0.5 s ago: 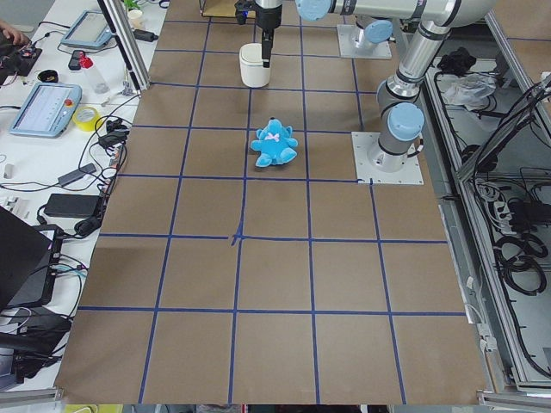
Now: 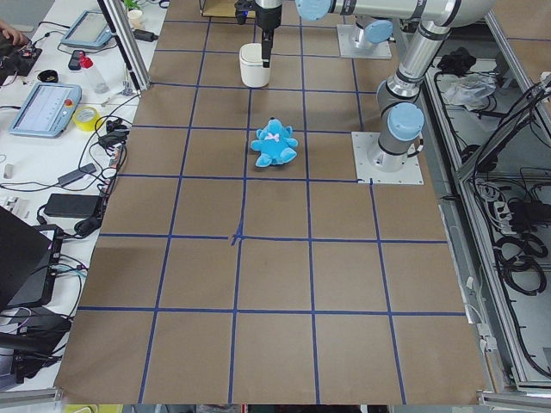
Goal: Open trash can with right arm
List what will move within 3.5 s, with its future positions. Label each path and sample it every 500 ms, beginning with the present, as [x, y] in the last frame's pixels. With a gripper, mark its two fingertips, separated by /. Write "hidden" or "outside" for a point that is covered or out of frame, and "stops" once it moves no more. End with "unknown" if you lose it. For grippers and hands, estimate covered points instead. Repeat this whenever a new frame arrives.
left gripper: [257, 25]/[257, 23] [257, 28]/[257, 26] [256, 31]/[256, 29] [256, 39]/[256, 37] [255, 47]/[255, 45] [256, 40]/[256, 38] [257, 32]/[257, 31] [257, 26]/[257, 24]

